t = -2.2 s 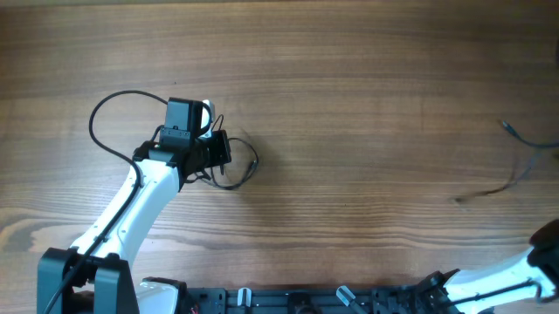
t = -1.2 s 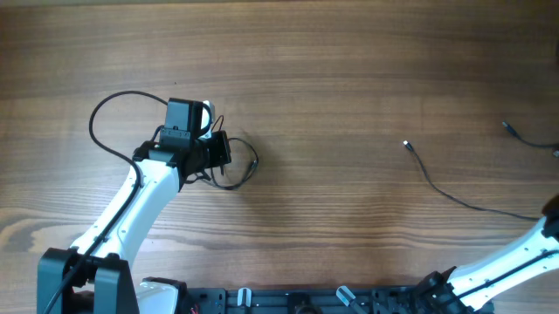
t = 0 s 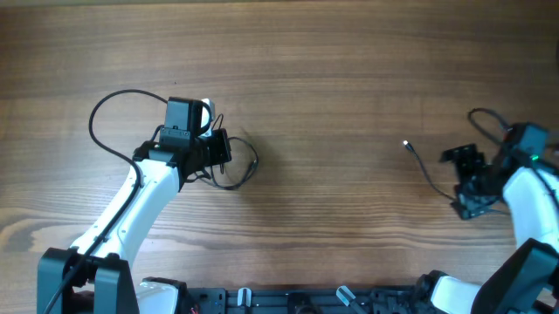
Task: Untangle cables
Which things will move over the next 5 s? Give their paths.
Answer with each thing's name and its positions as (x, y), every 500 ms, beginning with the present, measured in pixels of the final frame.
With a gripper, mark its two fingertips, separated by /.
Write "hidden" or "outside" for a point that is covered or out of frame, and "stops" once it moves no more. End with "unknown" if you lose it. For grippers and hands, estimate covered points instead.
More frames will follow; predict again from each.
black cable with small plug: (472, 199) (472, 196) (531, 43) (549, 90) (545, 107) stops
thin black USB cable: (230, 161) (230, 161) (230, 161) (232, 161) (232, 161) (233, 162) (234, 155) (231, 144) (221, 163) (222, 165) (228, 165)
robot's left gripper: (225, 145)/(225, 145) (225, 146)/(225, 146) (225, 149)/(225, 149) (233, 146)/(233, 146) (234, 146)/(234, 146) (234, 146)/(234, 146) (241, 139)/(241, 139) (219, 121)/(219, 121) (213, 126)/(213, 126) (219, 129)/(219, 129) (221, 130)/(221, 130)
robot's right gripper: (440, 162)/(452, 202) (436, 182)/(436, 183) (544, 62)/(544, 63) outside outside (449, 70)/(472, 97) (335, 134)/(371, 129) (316, 177)/(331, 156) (260, 167)/(260, 129) (220, 187)/(218, 144) (197, 151)/(210, 111)

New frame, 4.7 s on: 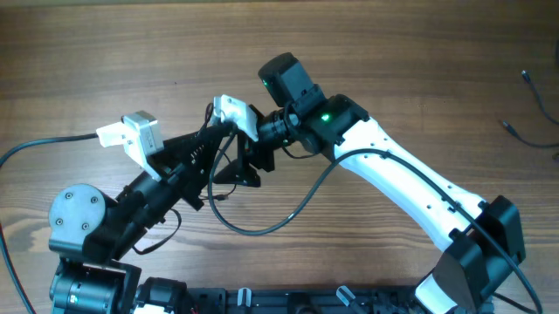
thin black USB cable: (220, 167) (234, 164) (229, 176) (287, 137) (375, 100) (533, 80) (511, 92) (522, 101) (531, 108) (529, 108) hidden
robot's left gripper: (220, 129)/(220, 129) (221, 130)/(221, 130) (214, 126)/(229, 134) (204, 127)/(240, 144) (198, 147)/(232, 152) (201, 157)/(240, 157) (204, 157)/(242, 156) (204, 158)/(242, 156) (204, 158)/(242, 156) (203, 159)/(242, 158) (189, 175)/(228, 170)
robot's right gripper: (214, 179)/(215, 135) (197, 139)/(207, 115) (207, 128)/(207, 128) (246, 102)/(246, 102) (445, 16)/(445, 17) outside outside outside outside (538, 62)/(551, 100) (393, 97)/(429, 106)

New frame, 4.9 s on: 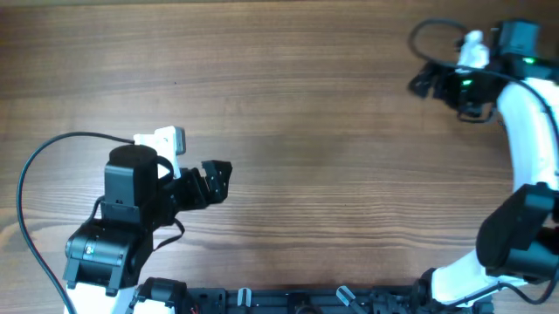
robot's left gripper: (190, 171)/(230, 166) (181, 189)/(222, 187) (180, 189)/(221, 188) (179, 189)/(222, 188) (179, 189)/(222, 188) (179, 190)/(222, 188) (171, 191)/(216, 188) stops
robot's right gripper: (409, 88)/(445, 101) (382, 119)/(417, 117) (412, 219)/(459, 202) outside/(499, 299) outside/(488, 312) outside (421, 178)/(485, 156) (401, 163)/(443, 149) (397, 163)/(434, 160) (395, 164)/(431, 162) (387, 166)/(423, 160)

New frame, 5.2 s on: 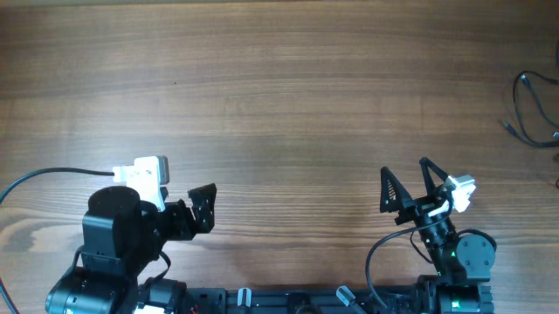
robot's left gripper: (169, 189)/(214, 187) (169, 177)/(211, 179) (146, 215)/(193, 222) (139, 236)/(182, 238) (172, 168)/(213, 177) (150, 159)/(190, 158) (143, 164)/(185, 159) (146, 168)/(191, 165) stops
robot's right gripper: (385, 168)/(421, 159) (385, 168)/(421, 159) (385, 168)/(421, 159) (385, 168)/(421, 159) (385, 168)/(421, 159) (385, 168)/(421, 159) (385, 168)/(421, 159) (385, 168)/(421, 159) (385, 168)/(422, 159) (385, 168)/(421, 159) (386, 168)/(432, 156)

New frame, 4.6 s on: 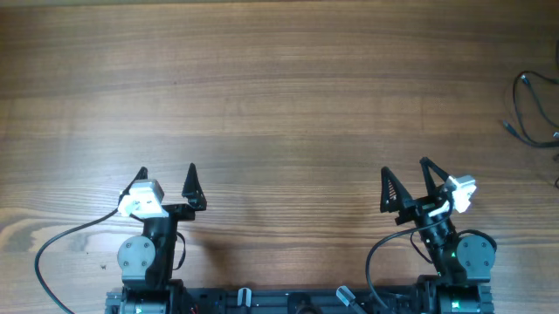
robot's right gripper: (386, 167)/(423, 159) (385, 169)/(431, 156) (384, 170)/(430, 156) (384, 170)/(431, 156) (385, 169)/(432, 156) (389, 168)/(437, 154) (396, 162)/(447, 151) (402, 161)/(451, 157) stops

